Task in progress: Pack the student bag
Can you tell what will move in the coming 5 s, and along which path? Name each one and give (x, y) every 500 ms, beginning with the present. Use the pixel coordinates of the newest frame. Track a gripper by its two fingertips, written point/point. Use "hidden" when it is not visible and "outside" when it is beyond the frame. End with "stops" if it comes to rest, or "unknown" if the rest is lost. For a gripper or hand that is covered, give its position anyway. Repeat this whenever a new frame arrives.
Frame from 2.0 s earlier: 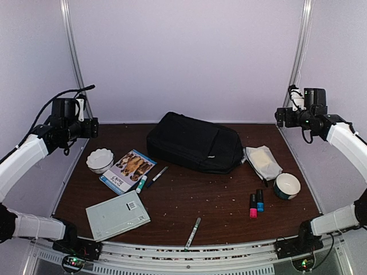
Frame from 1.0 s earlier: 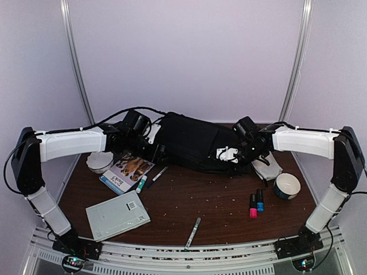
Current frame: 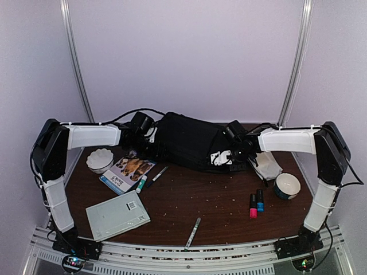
black backpack: (197, 143) (199, 148) (210, 155) stops
pale gray-green notebook: (118, 215) (118, 215) (118, 215) (118, 215) (118, 215) (119, 215) (121, 214) (130, 212) (147, 206) (154, 203) (154, 203)
green and white glue stick: (141, 184) (141, 184) (141, 184) (141, 184) (141, 184) (142, 184) (143, 184) (147, 183) (153, 179) (156, 177) (156, 177)
white pen with dark blue cap: (157, 176) (157, 176) (157, 176) (157, 176) (157, 176) (157, 176) (157, 176) (159, 175) (165, 169) (167, 167) (167, 167)
left gripper: (163, 160)/(167, 149) (163, 152)/(166, 144) (168, 143)/(170, 136) (148, 142)/(150, 138) (124, 191)/(129, 186) (108, 207)/(117, 202) (98, 221)/(117, 215) (102, 223)/(124, 217) (119, 212)/(139, 211) (132, 194)/(146, 195) (137, 187)/(148, 189)
right gripper: (229, 171)/(227, 164) (211, 181)/(207, 174) (194, 177)/(190, 170) (206, 172)/(203, 163) (198, 184)/(197, 174) (179, 194)/(180, 183) (167, 202)/(168, 191) (166, 206)/(167, 195) (178, 208)/(178, 197) (188, 209)/(186, 199) (190, 208)/(187, 199)

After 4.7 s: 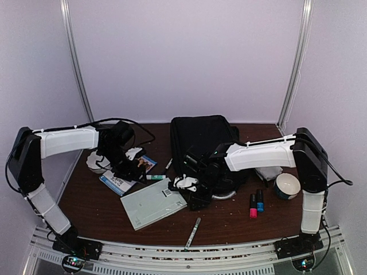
black backpack: (210, 155) (210, 155) (207, 150) (206, 147) stops
left gripper: (138, 183)/(147, 184) (136, 191)/(149, 194) (135, 205)/(147, 207) (134, 211)/(144, 212) (132, 208)/(140, 207) (132, 203)/(140, 199) (131, 198)/(143, 192) (130, 193)/(145, 186) (127, 196)/(139, 190) (128, 201)/(139, 196) (126, 198)/(139, 192)
right gripper: (192, 209)/(190, 200) (188, 207)/(184, 199) (176, 192)/(170, 185) (170, 188)/(163, 181) (170, 195)/(166, 190) (168, 198)/(165, 195) (165, 196)/(162, 193) (162, 191)/(159, 188) (163, 189)/(160, 186) (162, 195)/(159, 193) (163, 194)/(159, 192)

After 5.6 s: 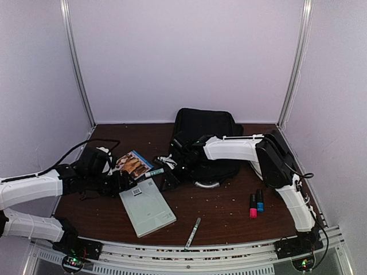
pale gray-green notebook: (147, 207) (147, 207) (150, 200) (153, 193) (153, 194) (153, 193) (154, 193) (155, 189) (157, 165) (164, 151) (172, 138)
left gripper: (122, 192)/(137, 184) (125, 204)/(136, 199) (129, 199)/(137, 194) (131, 193)/(139, 189) (132, 196)/(140, 191) (134, 195)/(139, 191) (135, 195)/(139, 190) (138, 187)/(140, 184) (142, 159)/(143, 157) (148, 145)/(150, 142) (155, 132)/(156, 129)
right gripper: (164, 191)/(161, 188) (160, 196)/(156, 194) (162, 188)/(158, 186) (165, 182)/(161, 180) (166, 185)/(162, 182) (167, 185)/(163, 183) (167, 186)/(163, 183) (170, 181)/(164, 179) (196, 145)/(190, 142) (197, 138)/(192, 135) (194, 136)/(191, 132)

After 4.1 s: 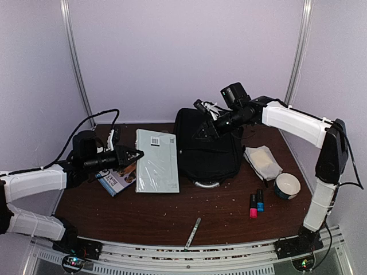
pale gray-green notebook: (157, 162) (165, 149) (173, 136) (179, 126) (181, 125) (199, 130) (240, 129) (259, 132) (257, 137) (256, 139) (256, 141)
left gripper: (142, 155)/(144, 153) (149, 143)/(151, 140) (156, 131)/(157, 128) (162, 120)/(163, 118) (162, 121)/(164, 119) (162, 121)/(166, 116) (177, 150)/(183, 146) (183, 168)/(191, 164) (181, 175)/(191, 172) (183, 174)/(193, 171) (188, 160)/(193, 156)
right gripper: (200, 140)/(193, 137) (196, 138)/(192, 134) (193, 136)/(190, 132) (191, 133)/(190, 130) (193, 135)/(191, 132) (210, 135)/(209, 133) (250, 135)/(249, 133) (268, 137)/(267, 134) stops

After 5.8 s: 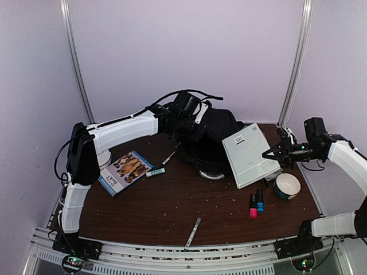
black backpack: (209, 141) (210, 140) (208, 141) (205, 142) (205, 143) (206, 146) (207, 147) (208, 148) (205, 152) stops
pale gray-green notebook: (251, 156) (247, 168) (234, 158) (227, 159) (225, 161) (216, 153) (213, 151) (214, 154) (210, 162) (209, 162) (207, 161)
left gripper: (197, 139)/(201, 136) (201, 138)/(204, 135) (198, 136)/(201, 133) (196, 136)/(198, 133) (194, 136)/(197, 133) (192, 135)/(195, 132) (189, 137)/(192, 134) (188, 141)/(191, 138) (186, 143)/(189, 140) stops
right gripper: (263, 157)/(262, 155) (260, 167)/(259, 165) (246, 156)/(245, 154) (238, 156)/(237, 155) (236, 159)/(235, 157) (227, 151)/(225, 149) (226, 149)/(224, 147) (232, 152)/(230, 147) (239, 165)/(235, 159) (231, 183)/(228, 176) (223, 181)/(221, 174)

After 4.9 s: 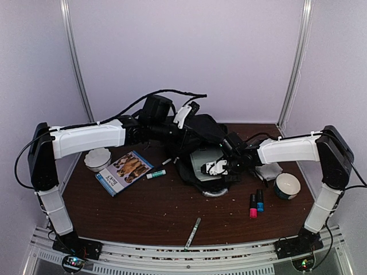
pale gray-green notebook: (208, 162) (205, 154) (204, 151) (203, 149) hidden hidden hidden hidden hidden hidden hidden
dog picture book: (124, 173) (124, 173) (124, 173) (124, 173) (124, 173) (124, 173) (124, 173) (124, 173) (125, 173) (128, 182) (132, 191)
green and white glue stick: (156, 174) (156, 174) (156, 174) (156, 174) (156, 174) (156, 174) (156, 174) (156, 174) (156, 174) (161, 179) (166, 183)
left gripper: (184, 144)/(187, 142) (184, 143)/(187, 141) (185, 144)/(187, 141) (185, 144)/(188, 141) (181, 156)/(192, 150) (134, 170)/(141, 164) (115, 168)/(122, 164) (119, 156)/(127, 155) (118, 158)/(127, 156) (120, 167)/(128, 164) (122, 175)/(130, 172)
right gripper: (224, 182)/(222, 175) (218, 174)/(216, 167) (218, 172)/(215, 165) (219, 172)/(217, 166) (229, 190)/(227, 183) (215, 186)/(213, 178) (197, 179)/(197, 171) (192, 182)/(193, 174) (190, 184)/(191, 176) (189, 187)/(190, 179) (188, 190)/(189, 182)

